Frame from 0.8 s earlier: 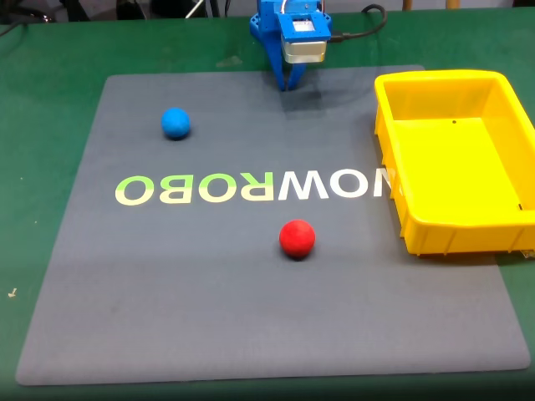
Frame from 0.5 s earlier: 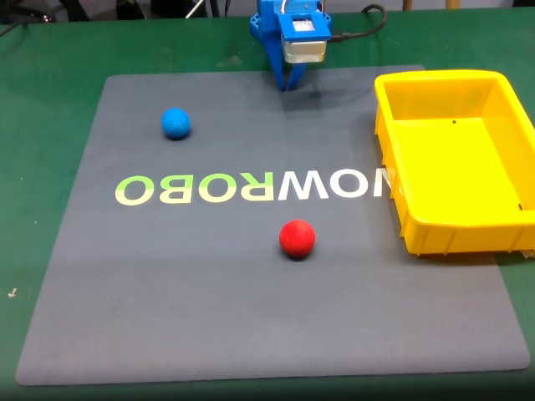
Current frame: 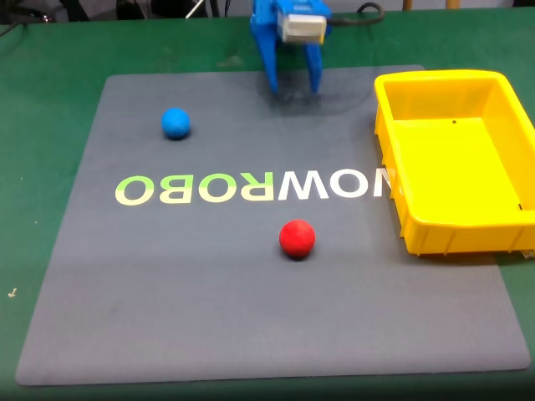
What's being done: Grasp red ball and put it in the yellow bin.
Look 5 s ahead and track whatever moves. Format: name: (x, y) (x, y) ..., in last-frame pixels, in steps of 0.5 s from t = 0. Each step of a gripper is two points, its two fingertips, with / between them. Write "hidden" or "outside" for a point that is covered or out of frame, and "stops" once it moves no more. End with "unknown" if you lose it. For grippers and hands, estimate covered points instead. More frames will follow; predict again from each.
red ball: (297, 238) (297, 238) (297, 238) (296, 238) (290, 239) (285, 239) (319, 167) (419, 68) (459, 80) (444, 142) (444, 148)
blue gripper: (275, 93)/(314, 92) (256, 128)/(319, 124) (242, 169)/(322, 163) (251, 228)/(322, 219) (262, 246)/(313, 241) (270, 261)/(304, 259) (302, 192)/(337, 190) (408, 93)/(440, 88) (463, 59)/(502, 44) (445, 62)/(495, 40) (364, 70)/(390, 58)

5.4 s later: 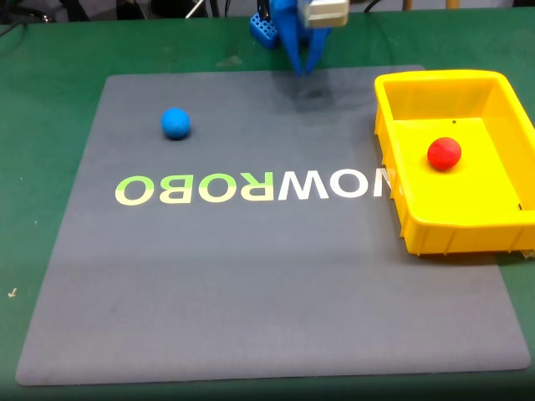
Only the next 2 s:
blue gripper: (299, 75)/(307, 74) (286, 88)/(294, 87) (281, 89)/(288, 89) stops

